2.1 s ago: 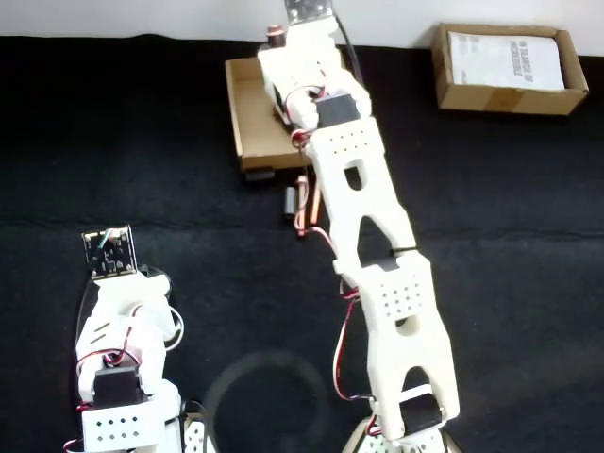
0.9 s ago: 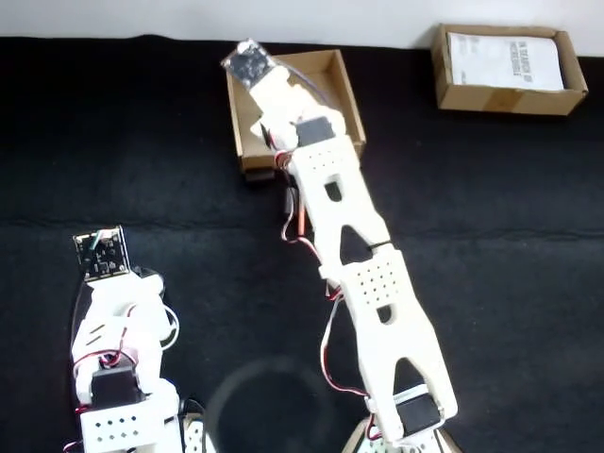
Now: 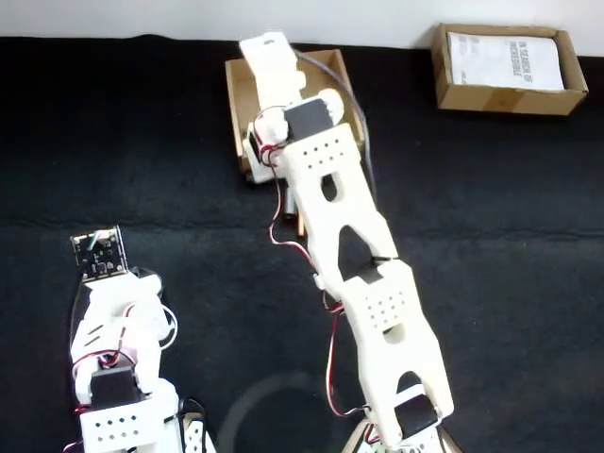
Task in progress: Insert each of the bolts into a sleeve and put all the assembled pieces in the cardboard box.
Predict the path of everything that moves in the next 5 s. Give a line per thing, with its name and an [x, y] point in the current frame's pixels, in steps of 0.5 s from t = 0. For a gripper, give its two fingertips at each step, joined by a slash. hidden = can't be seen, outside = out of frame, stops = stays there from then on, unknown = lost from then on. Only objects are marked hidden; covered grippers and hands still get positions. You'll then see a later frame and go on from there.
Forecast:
black sleeve: [291, 203] [291, 203] hidden hidden hidden [379, 47] [441, 162] [498, 262] [513, 284] hidden hidden
left gripper: [129, 269]/[136, 268] [129, 269]/[136, 268] [129, 269]/[136, 268] [129, 269]/[136, 268] [129, 269]/[136, 268] [129, 269]/[136, 268] [128, 270]/[135, 269] [128, 262]/[139, 261] [161, 237]/[178, 237] [241, 206]/[263, 210] [299, 187]/[323, 193]
right gripper: [277, 153]/[303, 145] [277, 181]/[304, 174] [279, 199]/[304, 193] [283, 201]/[301, 197] [310, 152]/[331, 149] [355, 69]/[385, 67] [421, 159]/[458, 158] [477, 251]/[515, 256] [519, 278]/[547, 288] [574, 295]/[588, 310] outside

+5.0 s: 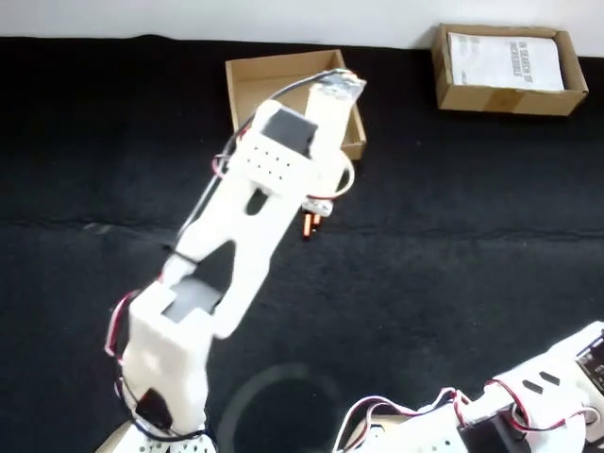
black sleeve: hidden hidden hidden hidden hidden [578, 293] [492, 266] [354, 258] [328, 267] [327, 235] [338, 221]
copper bolt: [322, 196] [322, 196] [322, 196] [323, 197] [322, 188] [319, 163] [313, 105] [255, 57] [96, 99] [112, 208] [143, 182]
copper bolt: [309, 207] [309, 207] [309, 207] [306, 207] [299, 207] [290, 207] stops
left gripper: [299, 187]/[323, 193] [318, 186]/[342, 192] [315, 185]/[339, 189] [316, 190]/[335, 193] [318, 179]/[329, 181] [315, 152]/[327, 155] [307, 95]/[323, 99] [249, 49]/[282, 55] [77, 73]/[125, 92] [104, 178]/[140, 193] [133, 163]/[165, 172]
right gripper: outside outside outside outside outside [563, 282]/[588, 298] [477, 258]/[505, 267] [340, 257]/[365, 248] [316, 267]/[339, 256] [312, 233]/[337, 223] [324, 218]/[351, 212]

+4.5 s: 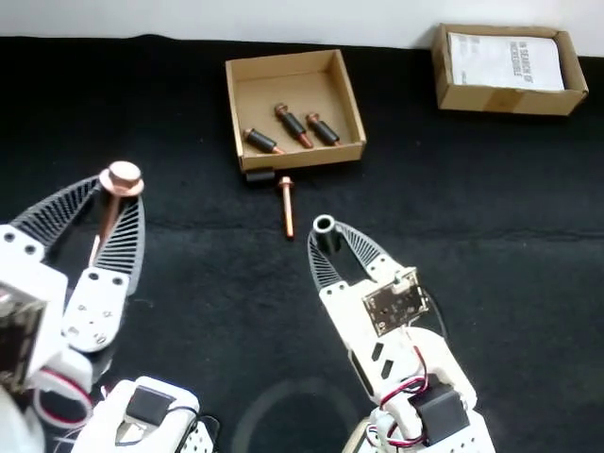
black sleeve: [327, 235] [338, 221] [345, 217] [343, 226] [343, 226] hidden hidden hidden hidden hidden [381, 178]
copper bolt: [112, 208] [143, 182] [201, 159] [301, 140] [343, 148] [353, 154] [353, 163] [352, 179] [362, 177] [372, 174] [382, 172]
left gripper: [104, 178]/[140, 193] [133, 163]/[165, 172] [190, 145]/[219, 151] [290, 124]/[314, 131] [336, 131]/[359, 140] [349, 137]/[370, 146] [349, 146]/[370, 156] [347, 163]/[368, 173] [303, 179]/[320, 187] [258, 195]/[272, 200] [213, 210]/[224, 214]
right gripper: [312, 233]/[337, 223] [324, 218]/[351, 212] [330, 213]/[358, 209] [327, 223]/[355, 221] [328, 224]/[354, 222] [328, 226]/[352, 224] [329, 226]/[353, 224] [331, 226]/[356, 225] [342, 207]/[369, 207] [353, 188]/[382, 189] [364, 169]/[395, 172]

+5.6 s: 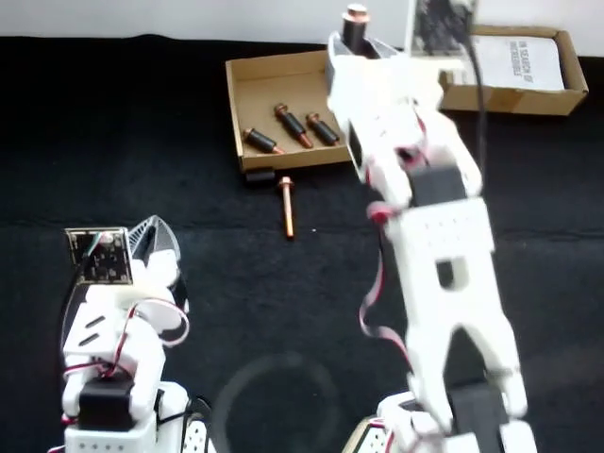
black sleeve: [354, 34] [326, 33] hidden hidden hidden hidden [321, 108] [322, 108] [322, 108] hidden [322, 108]
copper bolt: [355, 28] [326, 30] hidden hidden hidden hidden [323, 113] [323, 112] [323, 112] hidden [323, 112]
black sleeve: [260, 176] [260, 176] [260, 176] [260, 176] hidden hidden hidden hidden hidden hidden [372, 33]
left gripper: [151, 217]/[158, 217] [128, 210]/[134, 210] [142, 252]/[148, 252] [142, 253]/[148, 253] stops
right gripper: [336, 35]/[368, 38] [314, 39]/[337, 36] [315, 83]/[331, 74] [314, 113]/[330, 103] [293, 142]/[303, 126] [271, 171]/[275, 150] [260, 186]/[260, 165] [264, 182]/[264, 167] [268, 174]/[270, 159] [272, 107]/[284, 92] [352, 33]/[382, 23]

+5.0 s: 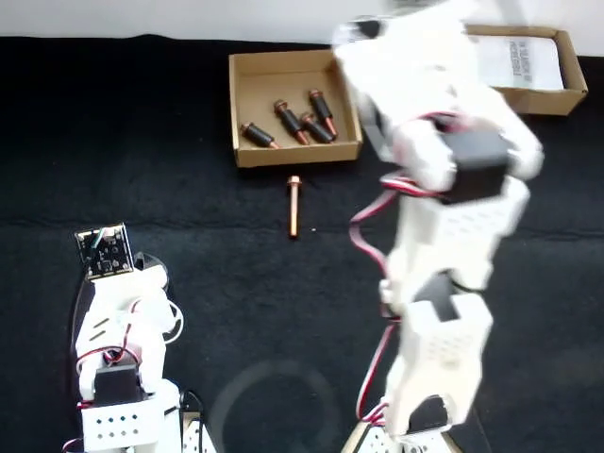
black sleeve: [372, 33] hidden hidden [580, 247] [556, 262] [544, 258] [532, 254] [526, 251] [526, 250] hidden hidden
copper bolt: [293, 206] [293, 206] [293, 206] [293, 206] [293, 206] [293, 206] [293, 206] [293, 206] [293, 206] [293, 192] [292, 168]
left gripper: [137, 254]/[143, 254] [135, 262]/[143, 262] [134, 270]/[142, 270] [146, 248]/[156, 249] [170, 202]/[187, 205] [210, 192]/[229, 195] [249, 182]/[271, 185] [281, 182]/[304, 185] [288, 189]/[304, 191] [288, 179]/[300, 180] [288, 156]/[299, 157]
right gripper: [352, 33]/[382, 23] [478, 109]/[493, 113] [602, 185]/[602, 203] [565, 219]/[600, 235] [542, 236]/[579, 250] [531, 233]/[565, 245] [520, 230]/[551, 241] [516, 228]/[545, 238] [515, 227]/[545, 237] [500, 234]/[529, 242] [476, 246]/[504, 250]

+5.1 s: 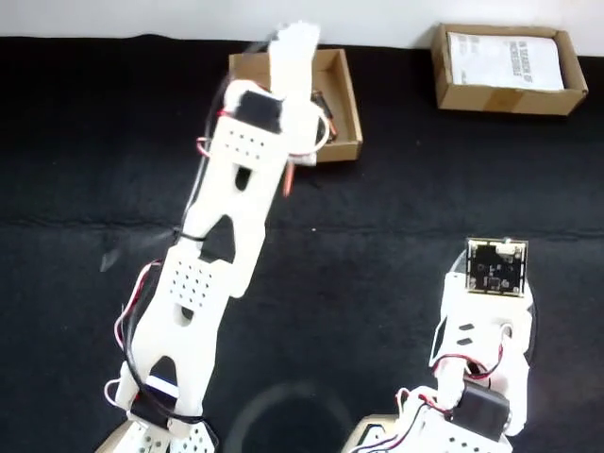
black sleeve: hidden hidden [428, 192] [415, 190] [411, 190] [407, 191] [405, 193] hidden hidden hidden [397, 192]
copper bolt: [292, 163] [293, 105] [287, 51] [263, 85] [314, 105] [392, 109] [415, 123] [426, 130] [429, 140] [417, 157] [398, 182]
left gripper: [288, 151]/[299, 153] [286, 96]/[302, 99] [277, 50]/[298, 56] [253, 84]/[277, 90] [305, 103]/[326, 109] [384, 103]/[404, 112] [411, 113]/[430, 125] [425, 116]/[442, 128] [428, 126]/[444, 138] [412, 144]/[430, 155] [389, 166]/[412, 178]
right gripper: [471, 248]/[499, 252] [444, 219]/[471, 222] [416, 178]/[443, 180] [403, 176]/[429, 177] [398, 176]/[424, 177] [394, 178]/[419, 178] [392, 180]/[417, 180] [392, 181]/[417, 181] [392, 181]/[417, 181] [390, 181]/[415, 181] [387, 182]/[412, 181]

